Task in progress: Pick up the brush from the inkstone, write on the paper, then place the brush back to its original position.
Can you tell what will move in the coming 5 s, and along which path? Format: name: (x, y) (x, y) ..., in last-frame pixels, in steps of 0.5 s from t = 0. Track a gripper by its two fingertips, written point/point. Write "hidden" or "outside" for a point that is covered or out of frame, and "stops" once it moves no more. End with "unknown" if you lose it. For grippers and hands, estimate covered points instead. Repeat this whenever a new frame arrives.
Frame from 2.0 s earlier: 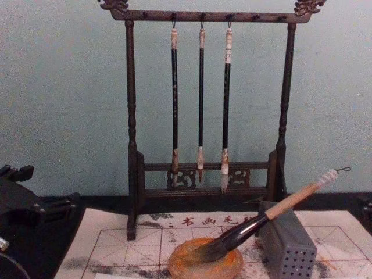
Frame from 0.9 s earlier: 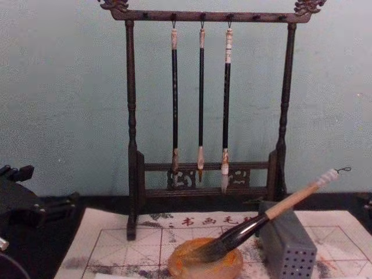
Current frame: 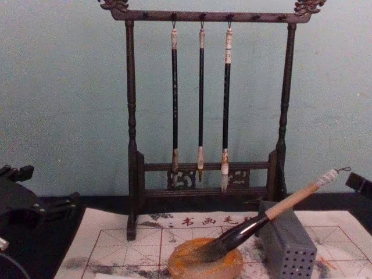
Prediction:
robot's right gripper: (353, 178)/outside (332, 177)/(357, 197) (321, 170)/(338, 196) (308, 170)/(322, 198) (308, 169)/(321, 198) (307, 166)/(319, 196) (308, 166)/(320, 195) (308, 166)/(320, 195) (309, 172)/(317, 190) (314, 179)/(316, 185) (314, 179)/(316, 185)

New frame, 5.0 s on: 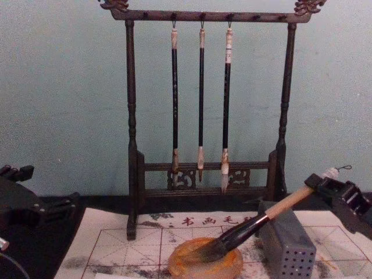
large calligraphy brush with wooden handle: (257, 220) (257, 209) (252, 203) (230, 213) (213, 226) (216, 225) (220, 226) (217, 228) (219, 229) (225, 228) (234, 227)
robot's right gripper: (314, 179)/(316, 185) (317, 168)/(319, 174) (313, 154)/(314, 160) (283, 154)/(285, 159) (256, 164)/(260, 168) (256, 158)/(260, 161) (256, 159)/(260, 161) (249, 161)/(254, 162) (252, 163)/(256, 163) (258, 161)/(263, 162) (266, 160)/(270, 160)

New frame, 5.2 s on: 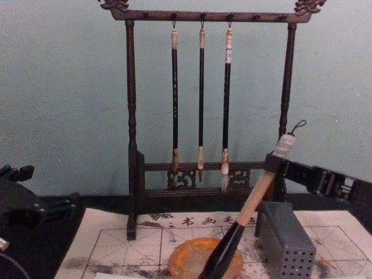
large calligraphy brush with wooden handle: (238, 227) (249, 225) (252, 211) (253, 198) (254, 196) (255, 203) (256, 208) (257, 212) (259, 218) stops
robot's right gripper: (271, 159)/(275, 160) (281, 158)/(285, 159) (290, 140)/(294, 142) (292, 135)/(296, 137) (301, 139)/(304, 143) (300, 153)/(304, 157) (304, 157)/(308, 162) (306, 167)/(310, 172) (316, 176)/(320, 181) stops

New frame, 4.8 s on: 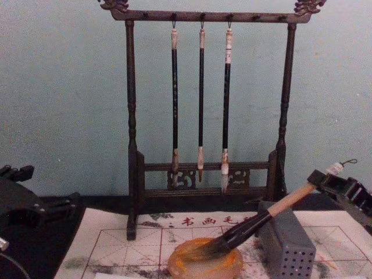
robot's right gripper: (316, 176)/(320, 181) (313, 173)/(320, 183) (308, 167)/(324, 187) (307, 165)/(326, 189) (318, 161)/(338, 185) (333, 184)/(365, 197) (335, 199)/outside (329, 205)/outside stops

